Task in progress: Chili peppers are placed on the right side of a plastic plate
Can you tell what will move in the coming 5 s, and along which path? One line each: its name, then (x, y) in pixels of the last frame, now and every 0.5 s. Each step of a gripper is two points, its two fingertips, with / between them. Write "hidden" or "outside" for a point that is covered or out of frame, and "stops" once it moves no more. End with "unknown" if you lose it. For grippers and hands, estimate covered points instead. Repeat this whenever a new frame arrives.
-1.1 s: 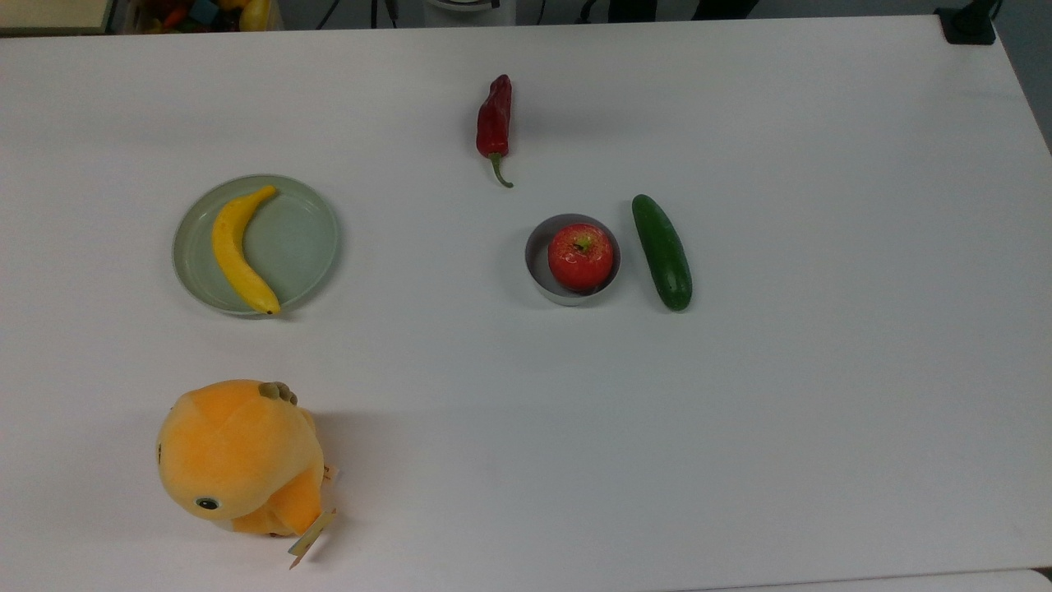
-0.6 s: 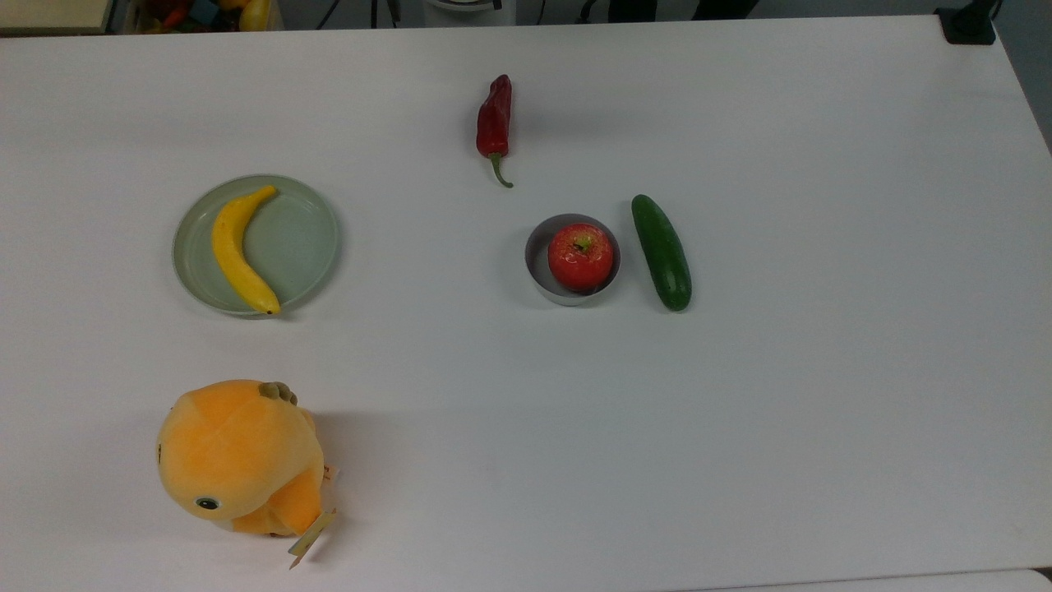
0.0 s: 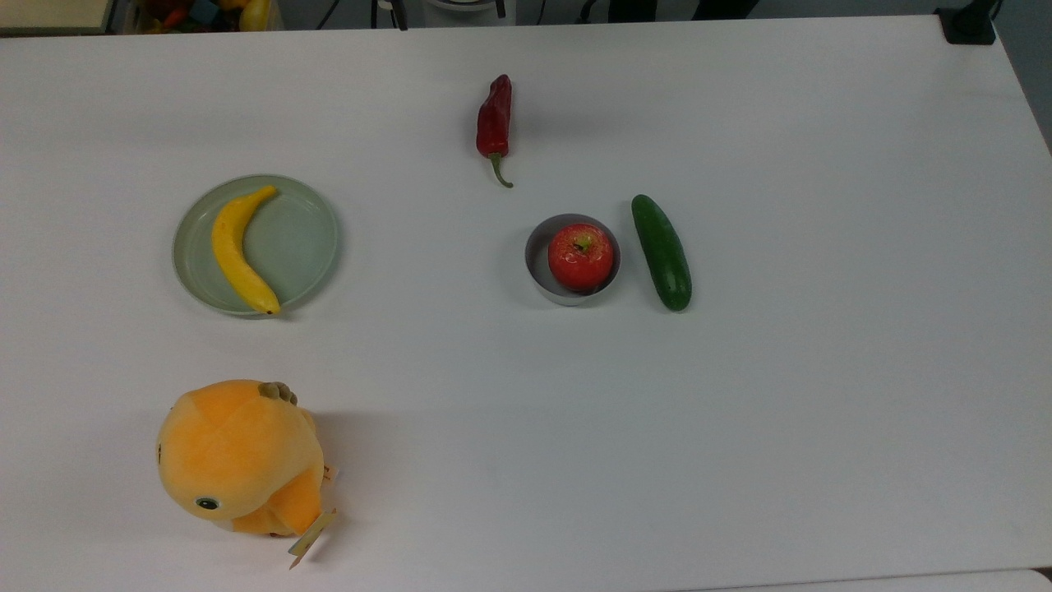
red chili pepper: (495, 123) (495, 123) (495, 123) (495, 123) (495, 123) (495, 123) (494, 124) (489, 124) (467, 105) (404, 57) (307, 94)
gripper: (407, 24)/(495, 13) (464, 19)/outside (475, 48)/(542, 26) (470, 92)/(532, 74) (462, 121)/(523, 108) (465, 128)/(512, 119) (471, 129)/(506, 122) (475, 130)/(501, 124) (453, 110)/(483, 105) (386, 57)/(422, 50) (290, 94)/(326, 88)

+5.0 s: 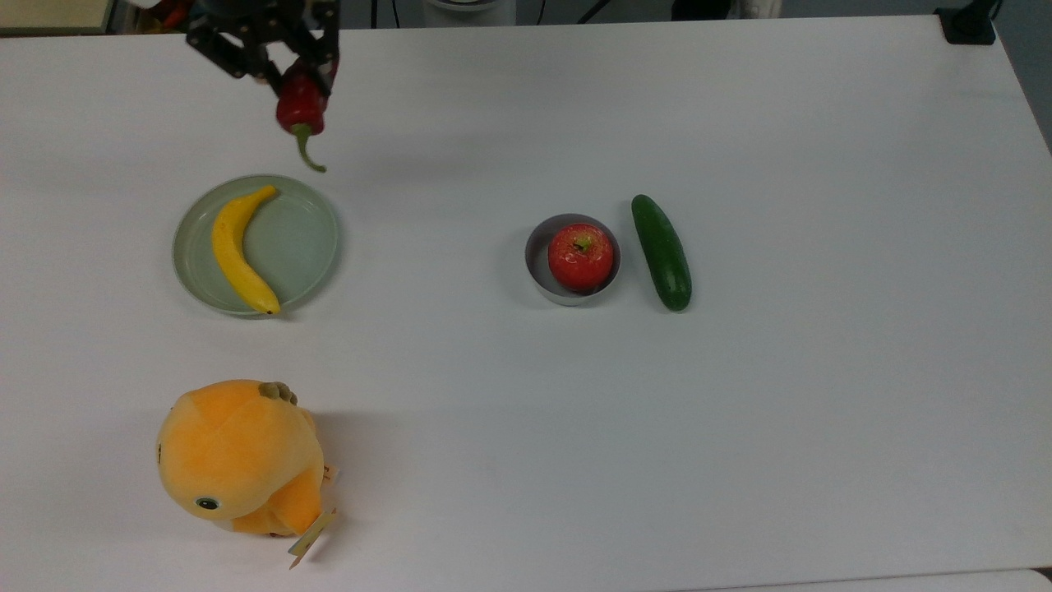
red chili pepper: (304, 95) (216, 181) (152, 202) (126, 232) (127, 252) (135, 256) stops
gripper: (287, 97)/(323, 90) (198, 179)/(233, 173) (135, 207)/(168, 198) (104, 239)/(136, 232) (110, 248)/(144, 241) (85, 249)/(160, 234) (67, 218)/(148, 211) (87, 65)/(169, 68) outside outside outside

